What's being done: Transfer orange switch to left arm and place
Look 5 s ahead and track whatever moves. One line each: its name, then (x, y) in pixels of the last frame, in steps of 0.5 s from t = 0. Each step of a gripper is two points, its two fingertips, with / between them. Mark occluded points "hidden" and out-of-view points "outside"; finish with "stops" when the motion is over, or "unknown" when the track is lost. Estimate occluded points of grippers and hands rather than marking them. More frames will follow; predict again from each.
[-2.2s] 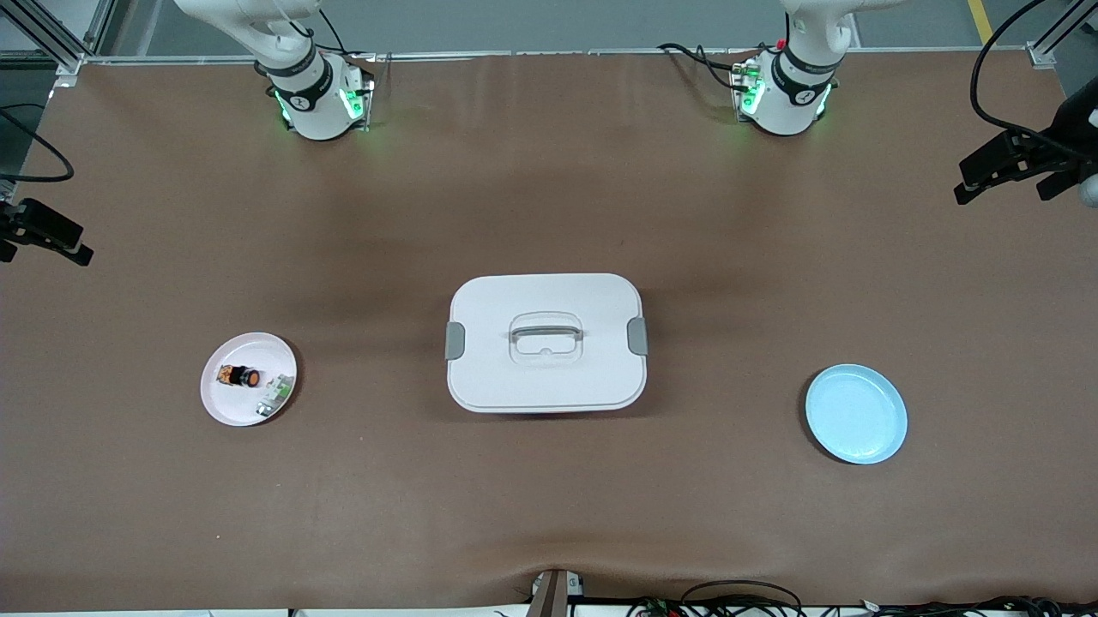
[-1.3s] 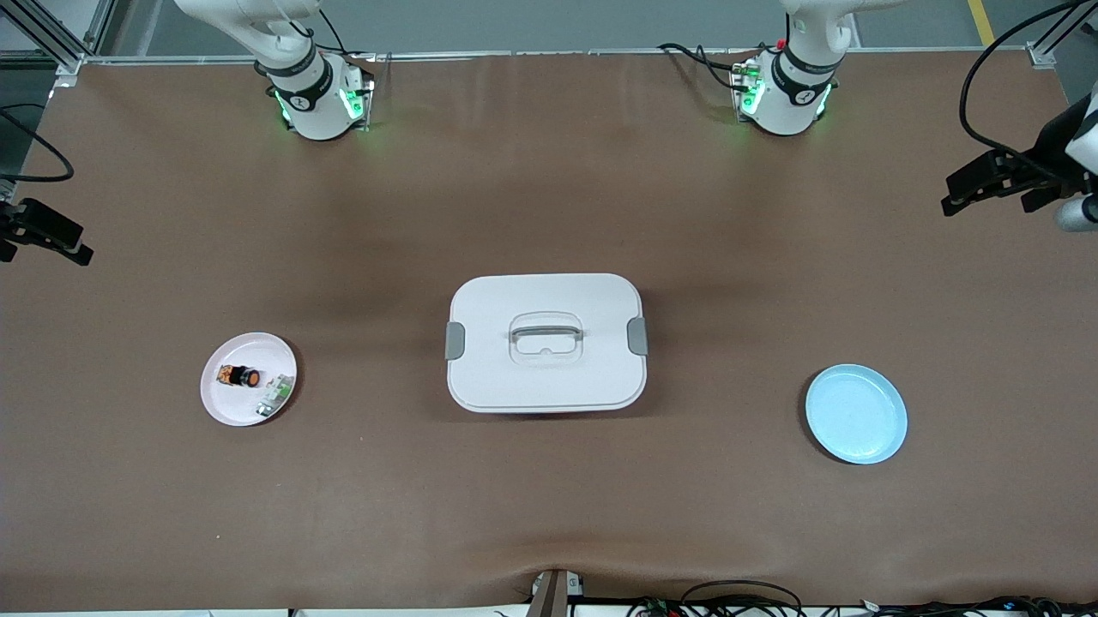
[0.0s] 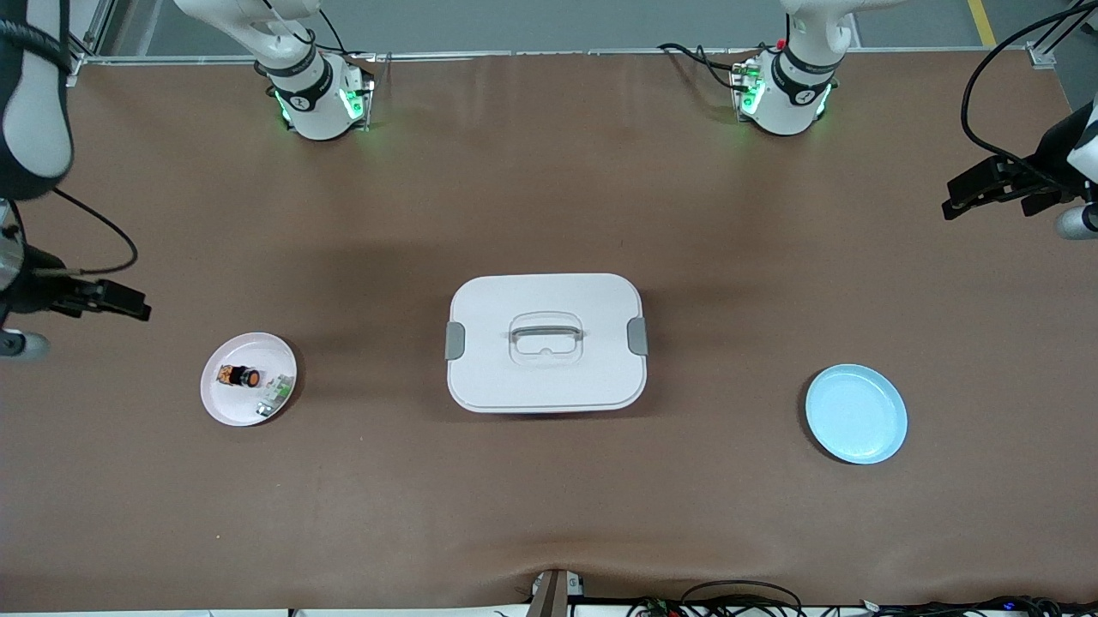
robot's left gripper: (947, 213)/(1020, 210) (943, 205)/(1016, 202) (955, 198)/(1028, 194) (993, 197)/(1067, 189) (986, 202)/(1060, 194) (976, 219)/(1047, 212) (975, 248)/(1045, 241) (952, 253)/(1020, 248) (945, 257)/(1012, 252) (938, 260)/(1004, 255) (934, 270)/(998, 265)
robot's right gripper: (84, 311)/(146, 314) (138, 351)/(192, 355) (170, 374)/(219, 378) (179, 382)/(226, 383) (200, 380)/(244, 382) (209, 377)/(251, 379) (215, 371)/(256, 374) stops

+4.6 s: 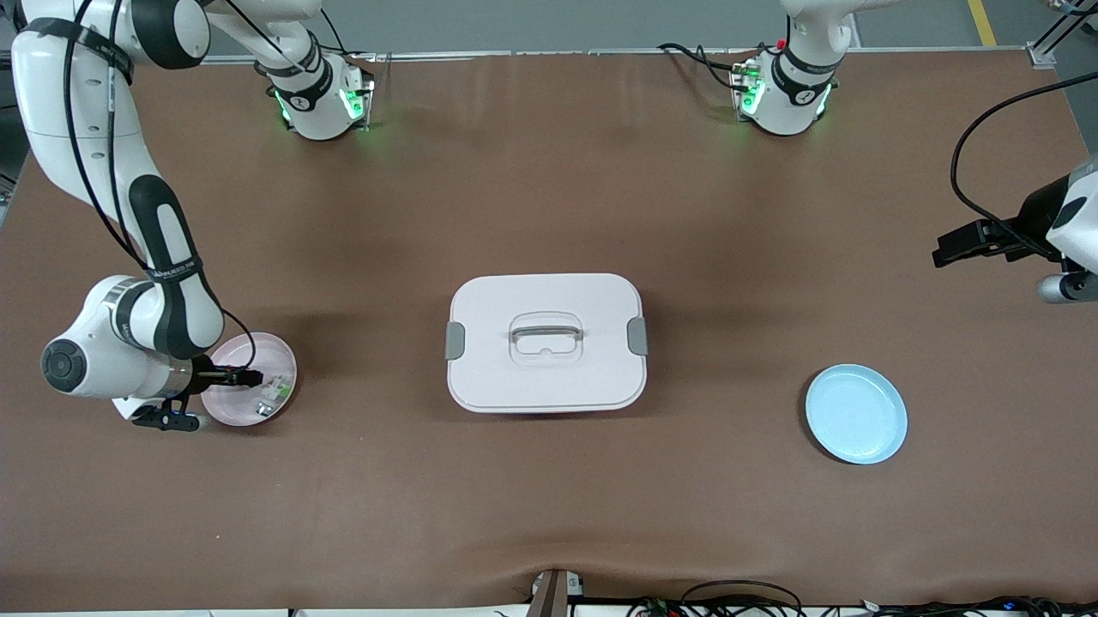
orange and black switch: (238, 375) (238, 374) (238, 372) (258, 344) (277, 316) (307, 289) (406, 269) (504, 249) (554, 248) (584, 254) (588, 255)
robot's left gripper: (938, 261)/(1003, 256) (934, 272)/(998, 267) (937, 273)/(1001, 268) (945, 273)/(1009, 266) (941, 276)/(1004, 270) (933, 284)/(994, 279) (917, 287)/(977, 284) (850, 275)/(914, 281) (799, 249)/(864, 263) (740, 238)/(801, 249) (663, 258)/(715, 270)
robot's right gripper: (217, 373)/(257, 377) (224, 374)/(254, 377) (225, 369)/(256, 372) (213, 345)/(244, 349) (245, 309)/(274, 323) (303, 278)/(329, 301) (392, 255)/(417, 285) (509, 238)/(529, 274) (565, 235)/(579, 276) (596, 245)/(605, 286) (598, 245)/(607, 286)

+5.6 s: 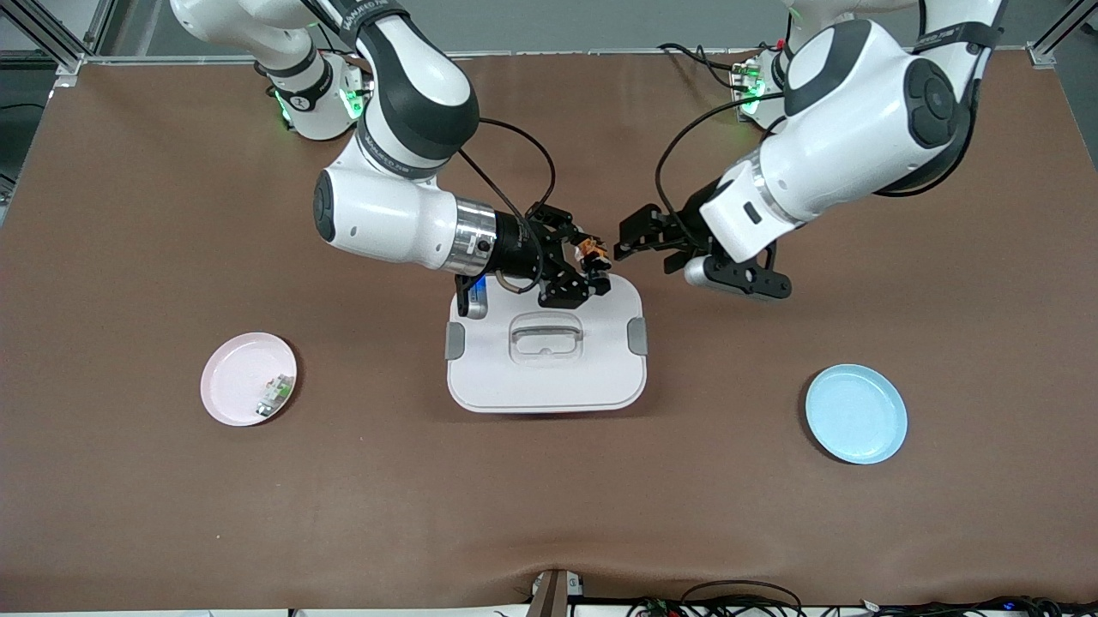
orange and black switch: (588, 255) (588, 255) (588, 255) (588, 255) (588, 255) (595, 258) (630, 282) (707, 315) (779, 344) (834, 374) (863, 395)
robot's left gripper: (618, 253)/(664, 265) (591, 258)/(635, 270) (584, 261)/(623, 270) (580, 257)/(610, 264) (582, 258)/(601, 262) (582, 258)/(602, 262) (633, 286)/(652, 289) (694, 304)/(713, 305) (790, 336)/(809, 339) (836, 364)/(855, 369) (870, 397)/(887, 408)
robot's right gripper: (598, 245)/(607, 287) (598, 245)/(607, 287) (598, 246)/(607, 287) (598, 246)/(607, 287) (598, 246)/(607, 288) (599, 247)/(607, 288) (590, 244)/(601, 299) (543, 248)/(560, 301) (432, 244)/(465, 276) (340, 237)/(386, 251) (240, 263)/(290, 268)

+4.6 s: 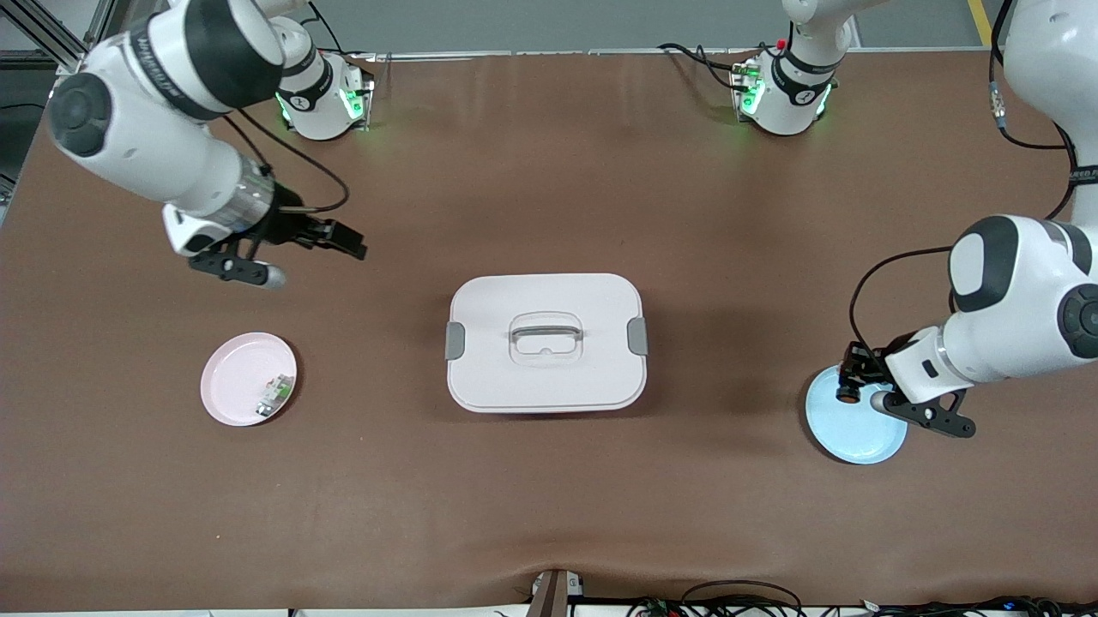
orange and black switch: (849, 382) (868, 400) (876, 413) (872, 417) (869, 411) (866, 410) stops
robot's left gripper: (845, 373)/(863, 379) (875, 400)/(890, 413) (884, 402)/(896, 419) (873, 406)/(880, 423) (874, 402)/(877, 420) (871, 401)/(874, 418) (866, 399)/(869, 426) (878, 386)/(890, 434) (887, 369)/(923, 413) (872, 361)/(925, 388) (860, 339)/(921, 348)
robot's right gripper: (311, 244)/(359, 253) (219, 267)/(269, 271) (163, 263)/(218, 270) (86, 253)/(148, 260) (68, 255)/(131, 264) (64, 255)/(128, 264) (51, 254)/(114, 264) (58, 255)/(121, 264) (61, 256)/(124, 266) (44, 256)/(109, 265) (37, 251)/(103, 261)

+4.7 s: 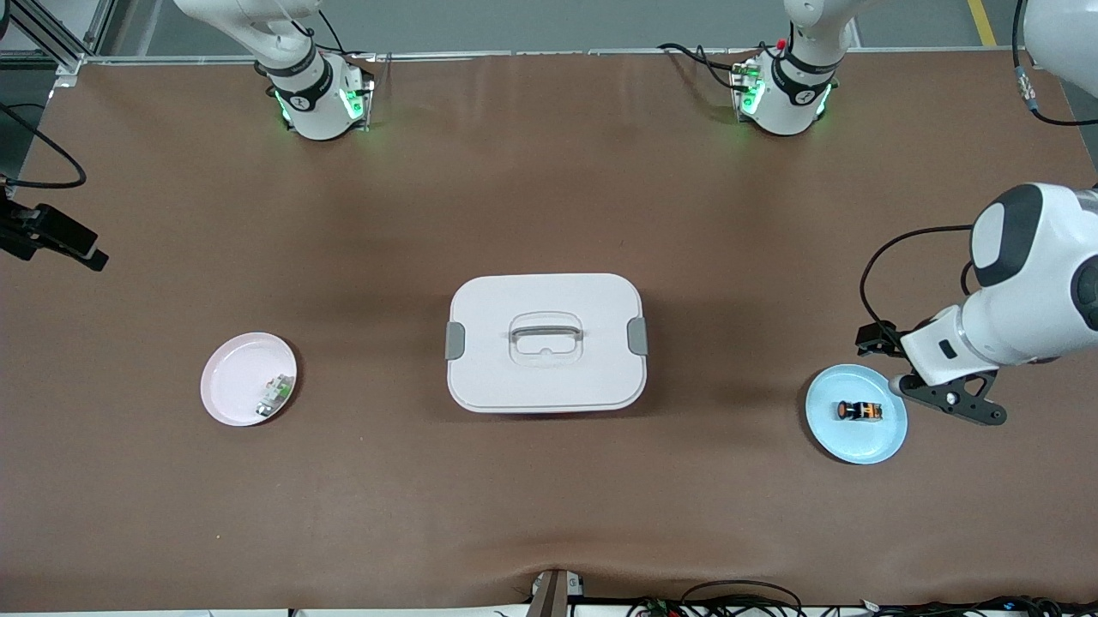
robot's left gripper: (863, 350)/(920, 370) (847, 332)/(909, 330) (864, 306)/(929, 297) (907, 288)/(979, 278) (918, 263)/(993, 252) (939, 221)/(1013, 214) (928, 188)/(1004, 184) (935, 186)/(1012, 183) (944, 180)/(1021, 175) stops
robot's right gripper: (36, 254)/(102, 264) (40, 246)/(107, 253) (14, 244)/(84, 248) stops

